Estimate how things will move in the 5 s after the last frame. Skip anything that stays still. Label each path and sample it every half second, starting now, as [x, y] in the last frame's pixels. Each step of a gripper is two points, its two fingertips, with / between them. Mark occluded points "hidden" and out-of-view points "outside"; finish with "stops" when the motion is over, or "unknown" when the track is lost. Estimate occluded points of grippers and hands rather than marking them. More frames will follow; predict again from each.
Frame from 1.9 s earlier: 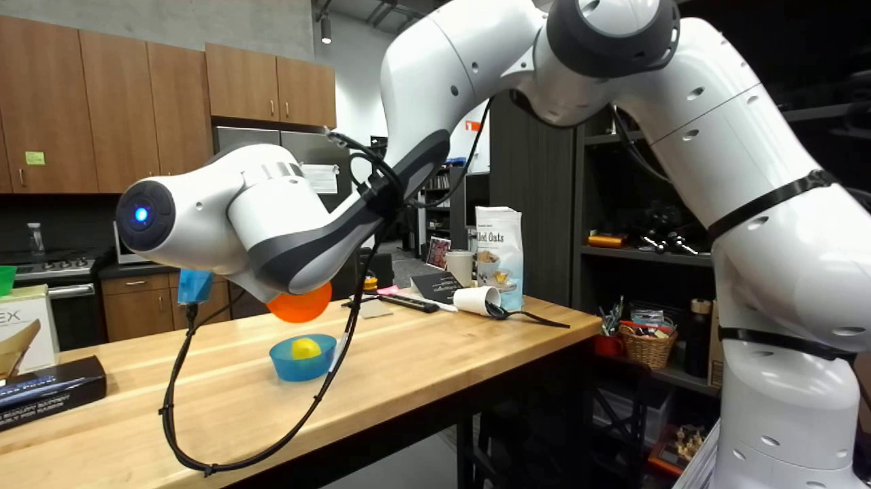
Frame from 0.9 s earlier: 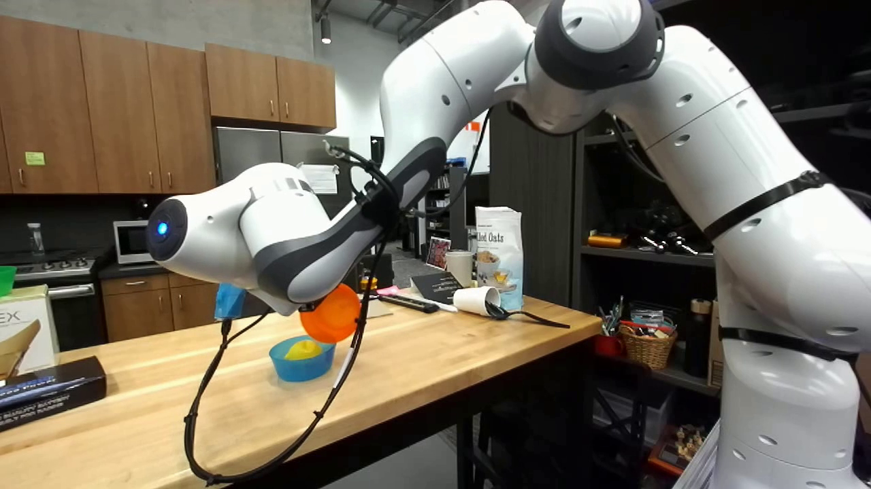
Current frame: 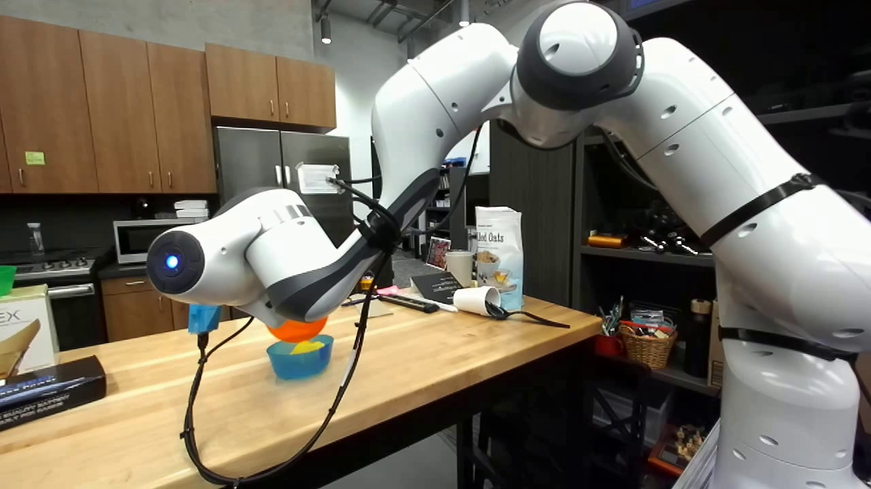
orange bowl: [297, 319] [302, 324] [310, 323] [309, 327] [296, 333] [283, 337] [286, 338] [275, 349] [262, 342] [249, 329] [233, 319]
blue bowl: [299, 356] [298, 338] [304, 338] [300, 340] [283, 344] [266, 351] [265, 354] [251, 362] [228, 375] [204, 390] [184, 402]
yellow lemon: [305, 352] hidden hidden hidden hidden hidden hidden [269, 364] [260, 354] [247, 342] [232, 333]
gripper: [297, 286]/[297, 284] [302, 300]/[302, 298] [318, 303]/[318, 301] [325, 307]/[326, 306] [307, 322]/[308, 321] [299, 331]/[300, 330] [305, 328]/[306, 327] [295, 340]/[297, 339] [296, 310]/[297, 310] [298, 296]/[299, 295] [255, 314]/[257, 314]

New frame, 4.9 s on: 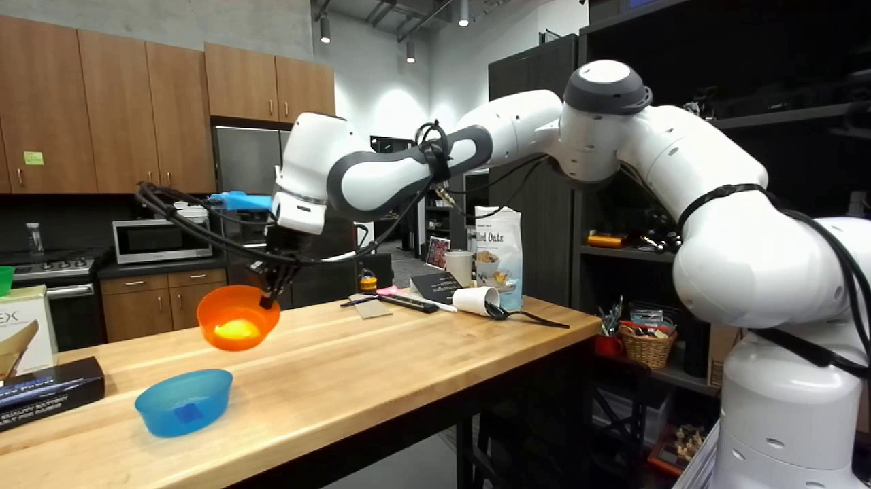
orange bowl: [238, 318] [199, 327] [159, 337] [146, 313] [124, 303] [141, 307] [176, 312] [187, 283] [172, 273] [156, 265] [147, 262]
yellow lemon: [237, 331] [199, 344] [162, 356] [153, 333] [132, 322] [151, 327] [185, 330] [198, 301] [200, 328] [201, 360] [202, 388]
gripper: [263, 309]/[265, 309] [211, 336]/[213, 335] [182, 320]/[183, 319] [166, 286]/[167, 284] [140, 268]/[141, 266] [158, 273]/[158, 271] [190, 279]/[190, 277] [193, 247]/[193, 245] [194, 241]/[194, 239] [169, 230]/[170, 228] [150, 218]/[151, 216]

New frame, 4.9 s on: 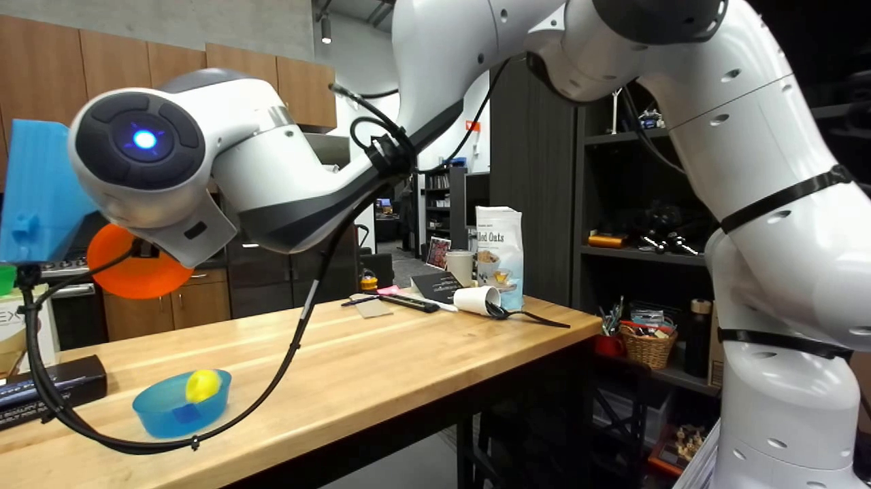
orange bowl: [142, 258] [181, 290] [221, 322] [254, 353] [270, 369] [286, 364] [290, 357] [300, 361] stops
yellow lemon: [203, 387] [198, 390] [193, 393] [186, 397] [180, 399] stops
gripper: [149, 219]/[149, 217] [204, 241]/[204, 239] [254, 284]/[255, 282] [281, 342]/[282, 341] [299, 358]/[300, 357] [317, 354]/[318, 354] [310, 336]/[320, 334] [297, 329]/[327, 327] [269, 307]/[311, 301] [245, 300]/[296, 284] [291, 317]/[343, 300]

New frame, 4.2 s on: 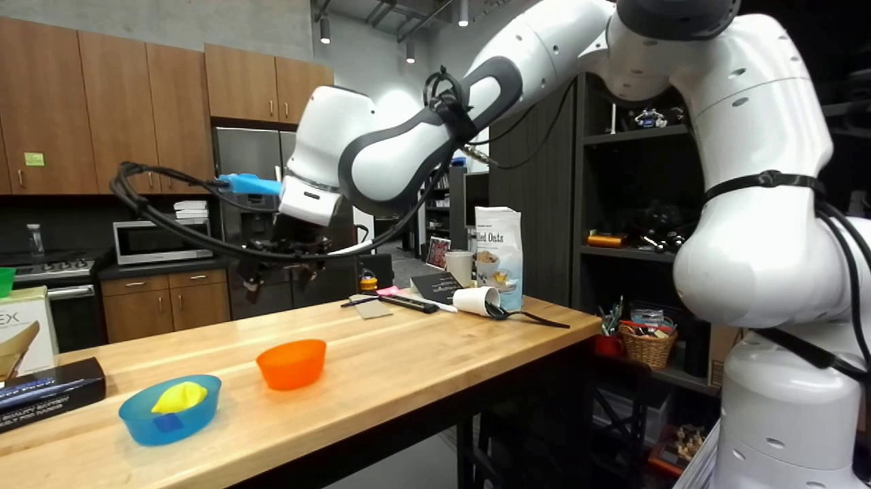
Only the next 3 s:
gripper: [251, 301]/[297, 291] [257, 305]/[309, 287] [316, 322]/[370, 308] [384, 313]/[441, 302] [410, 269]/[466, 257] stops

